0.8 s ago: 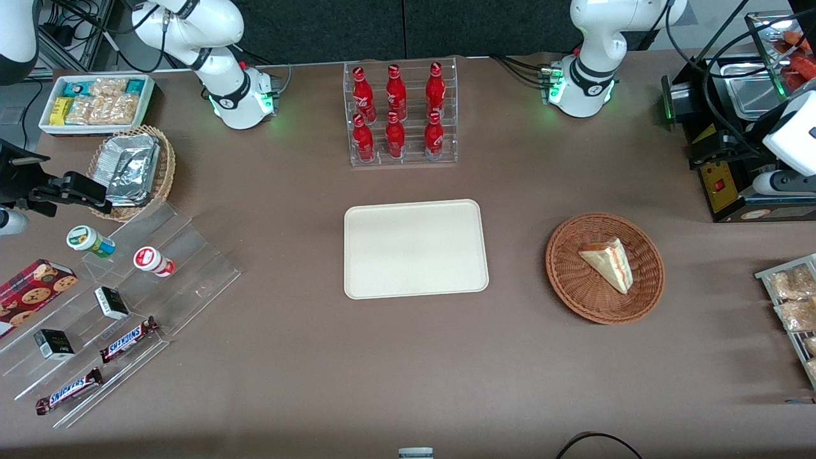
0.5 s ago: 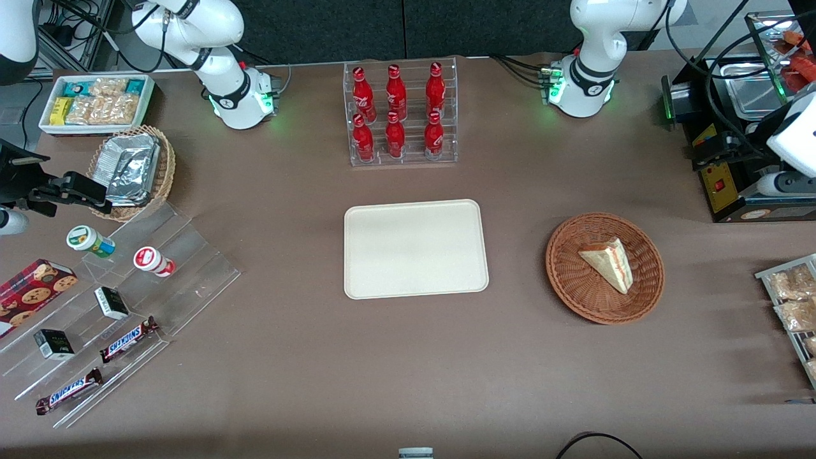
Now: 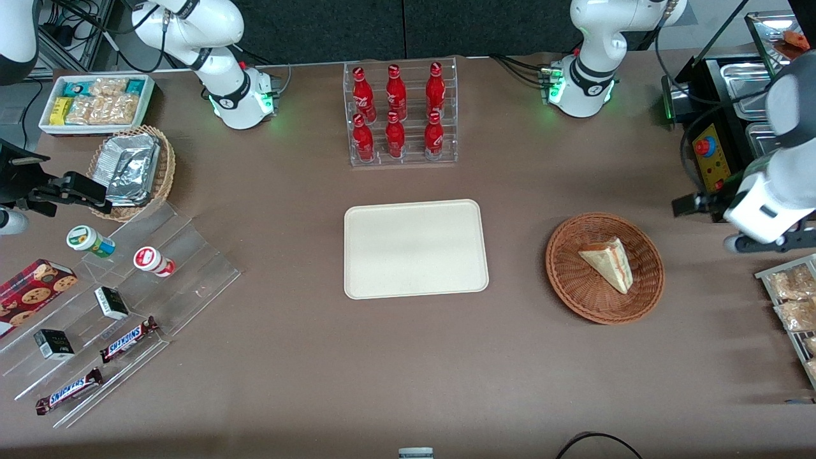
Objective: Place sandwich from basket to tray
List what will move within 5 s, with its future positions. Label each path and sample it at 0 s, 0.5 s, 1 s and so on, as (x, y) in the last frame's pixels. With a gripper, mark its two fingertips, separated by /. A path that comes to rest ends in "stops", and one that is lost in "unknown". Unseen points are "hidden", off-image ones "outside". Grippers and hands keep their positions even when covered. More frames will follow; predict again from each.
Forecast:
triangular sandwich: (609, 263) (609, 263) (609, 263) (609, 263) (609, 263) (609, 263) (609, 265) (599, 260) (527, 258) (469, 255) (432, 253)
gripper: (677, 212)/(725, 206) (652, 237)/(691, 223) (633, 247)/(665, 230) (613, 256)/(642, 238) (602, 260)/(630, 243) (599, 258)/(622, 243) (607, 256)/(615, 251) (601, 245)/(607, 242) (524, 234)/(531, 232) (461, 232)/(468, 232) (427, 234)/(433, 234)

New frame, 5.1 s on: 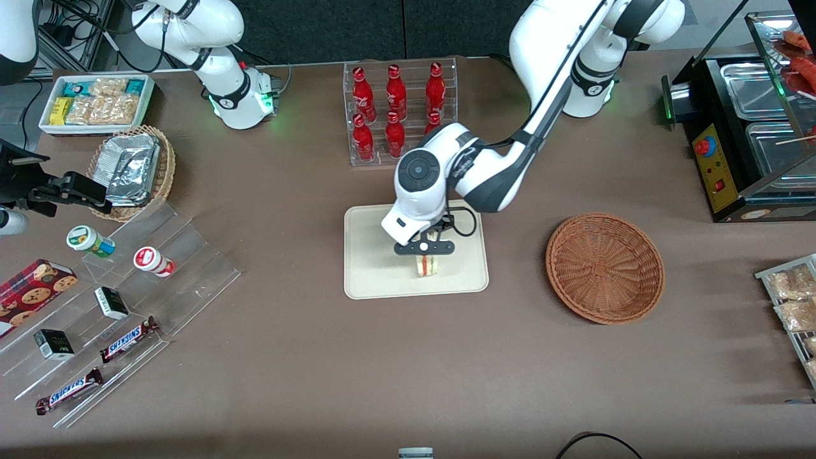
gripper: (423, 233)/(429, 233) (413, 234)/(419, 234) (409, 234)/(417, 234) (393, 235)/(424, 234) (401, 233)/(439, 230) (443, 234)/(485, 226) (511, 228)/(558, 224) (592, 208)/(643, 208) (652, 192)/(704, 197) (691, 191)/(743, 191) (677, 194)/(728, 193)

